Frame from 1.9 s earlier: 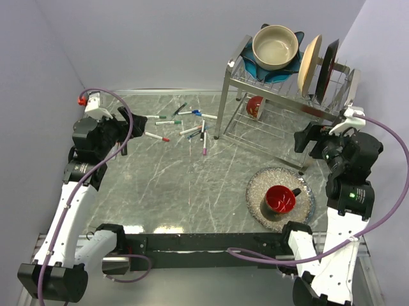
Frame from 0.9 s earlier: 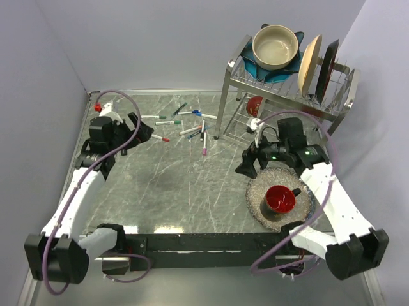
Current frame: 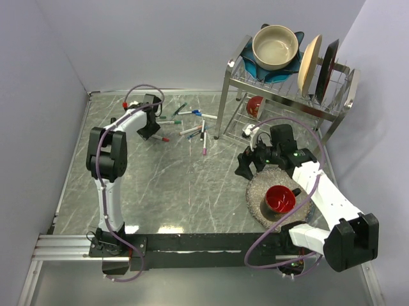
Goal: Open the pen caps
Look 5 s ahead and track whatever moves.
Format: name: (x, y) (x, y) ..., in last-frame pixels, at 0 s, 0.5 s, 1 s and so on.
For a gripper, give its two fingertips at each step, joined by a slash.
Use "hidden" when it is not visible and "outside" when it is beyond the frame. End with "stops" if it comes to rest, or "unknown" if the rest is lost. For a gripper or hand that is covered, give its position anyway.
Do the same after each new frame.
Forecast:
white marker with red tip: (157, 136) (157, 136) (157, 136) (157, 136) (154, 140) (152, 147) (160, 146) (172, 153) stops
red marker cap: (166, 139) (166, 139) (166, 139) (166, 139) (161, 144) (158, 155) (164, 155) (176, 163) hidden (178, 164) hidden
robot's left gripper: (147, 139)/(153, 134) (147, 142)/(153, 136) (145, 139)/(154, 131) (146, 138)/(155, 130) (146, 138)/(151, 135) (147, 140)/(147, 140) (157, 139)/(157, 139) (169, 143)/(170, 143) (170, 142)/(170, 142) (170, 143)/(170, 143) (169, 147)/(175, 141)
robot's right gripper: (235, 172)/(246, 157) (235, 172)/(246, 158) (235, 172)/(246, 158) (235, 172)/(246, 158) (235, 172)/(246, 158) (235, 173)/(245, 158) (231, 177)/(238, 161) (197, 176)/(204, 162) (172, 166)/(184, 162) (172, 166)/(175, 165) (174, 165)/(175, 165)

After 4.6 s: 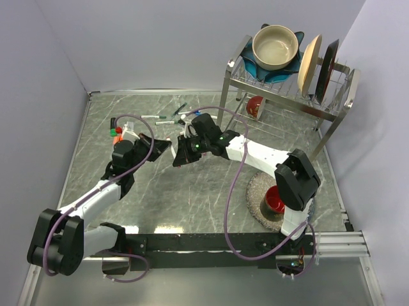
white marker with red tip: (173, 152) (172, 151) (171, 150) (170, 149) (163, 153) (145, 154) (137, 164) (141, 171) (146, 169) (157, 161) (169, 153)
red marker cap: (178, 164) hidden hidden (175, 159) (172, 162) (181, 173) (193, 173) hidden hidden hidden (210, 172)
robot's left gripper: (170, 142)/(170, 142) (171, 147)/(175, 142) (176, 147)/(176, 146) (173, 145)/(174, 144) (163, 148)/(164, 147) (153, 151)/(153, 150) (133, 159)/(134, 158) (141, 168)/(141, 167) (142, 170)/(144, 167) (140, 174)/(144, 167) (142, 167)/(150, 157)
robot's right gripper: (174, 165)/(175, 165) (174, 165)/(175, 165) (174, 166)/(176, 165) (173, 168)/(176, 166) (173, 168)/(173, 168) (177, 174)/(178, 173) (193, 180)/(194, 179) (208, 173)/(209, 172) (208, 175)/(213, 171) (208, 176)/(218, 168) (206, 173)/(214, 163)

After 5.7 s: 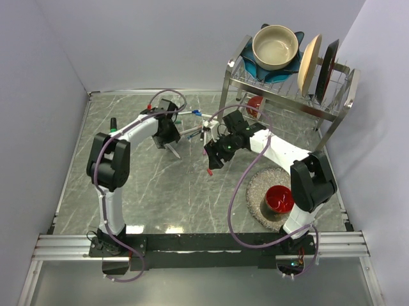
white marker with red tip: (173, 150) (168, 153) (157, 162) (150, 168) stops
white marker with pink tip: (205, 143) (205, 143) (205, 143) (205, 143) hidden (205, 143) hidden hidden hidden (204, 150) (194, 155)
white marker with black cap: (203, 130) (203, 130) (203, 130) (203, 130) (203, 130) hidden hidden hidden (194, 135) stops
robot's left gripper: (165, 147)/(175, 142) (164, 153)/(171, 150) (151, 164)/(153, 163) (146, 167)/(152, 164) (138, 161)/(152, 153) (127, 141)/(147, 135) (127, 145)/(147, 139) (126, 144)/(146, 138) (126, 144)/(146, 138) (139, 151)/(156, 145) (162, 157)/(169, 147)
robot's right gripper: (210, 168)/(217, 159) (209, 169)/(217, 160) (209, 170)/(217, 160) (210, 170)/(217, 160) (208, 162)/(218, 153) (198, 145)/(206, 140) (199, 146)/(206, 142) (201, 150)/(207, 147) (205, 152)/(208, 150) (210, 159)/(212, 158) (204, 159)/(205, 158)

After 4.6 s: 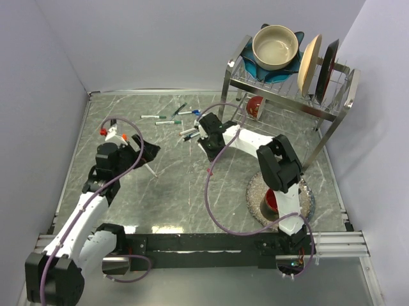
white marker with pink tip: (204, 150) (193, 156) (183, 163) (179, 166) (180, 164) (175, 163) (157, 161) (134, 163) (136, 168) (137, 174) (140, 172)
robot's left gripper: (143, 154)/(159, 147) (164, 156)/(170, 147) (170, 157)/(176, 149) (175, 158)/(179, 153) (177, 154)/(178, 153) (175, 152)/(176, 151) (129, 143)/(129, 142) (130, 162)/(131, 160) (133, 174)/(134, 173) (133, 171)/(134, 170) (134, 170)/(137, 166)
robot's right gripper: (211, 159)/(212, 158) (202, 162)/(203, 161) (189, 173)/(189, 172) (186, 172)/(186, 171) (184, 172)/(187, 169) (182, 175)/(182, 175) (183, 179)/(183, 178) (198, 171)/(200, 170) (212, 170)/(213, 169) stops

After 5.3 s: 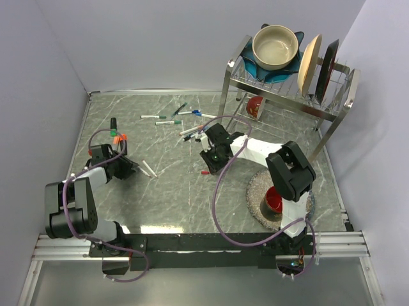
black highlighter with orange tip: (123, 146) (123, 146) (123, 146) (123, 146) (123, 146) (126, 145) (144, 146) (177, 158) (196, 174) (200, 185) (202, 190)
orange highlighter cap: (123, 137) (123, 137) (123, 137) hidden hidden hidden hidden (178, 147) (200, 164) (207, 177) hidden
robot's left gripper: (134, 170)/(137, 165) (129, 165)/(137, 154) (113, 136)/(125, 126) (118, 147)/(130, 141) (120, 150)/(130, 147) (124, 150)/(128, 149) (141, 143)/(146, 141) (181, 167)/(184, 166) (196, 181)/(199, 181) (199, 189)/(202, 189) (200, 193)/(202, 193)
robot's right gripper: (212, 173)/(215, 170) (212, 171)/(216, 168) (207, 161)/(211, 157) (206, 162)/(210, 158) (207, 162)/(210, 158) (207, 163)/(210, 159) (208, 164)/(211, 160) (204, 166)/(207, 161) (208, 179)/(209, 166) (223, 190)/(215, 172) (217, 191)/(209, 179)

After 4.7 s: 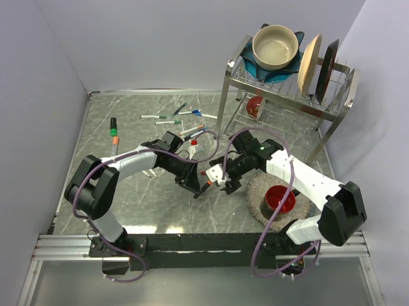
black highlighter with orange tip: (202, 190) (202, 191) (199, 184) (194, 171) (188, 159) (186, 155) (155, 136) (141, 154) (140, 171) (139, 176) (139, 179)
orange highlighter cap: (210, 182) hidden (210, 182) (204, 175) (196, 166) (194, 162) (194, 171) hidden hidden hidden hidden
robot's left gripper: (199, 193)/(201, 193) (200, 194)/(202, 194) (196, 183)/(202, 185) (179, 156)/(189, 156) (187, 146)/(193, 146) (193, 143)/(194, 143) (137, 110)/(138, 109) (141, 145)/(142, 144) (138, 166)/(140, 164) (137, 174)/(138, 172) (135, 176)/(138, 172)
robot's right gripper: (220, 189)/(211, 173) (213, 186)/(210, 181) (211, 187)/(210, 184) (203, 168)/(204, 166) (194, 169)/(194, 168) (193, 164)/(193, 164) (192, 182)/(192, 181) (207, 169)/(209, 168) (215, 169)/(217, 167) (213, 171)/(217, 167) (211, 172)/(218, 166)

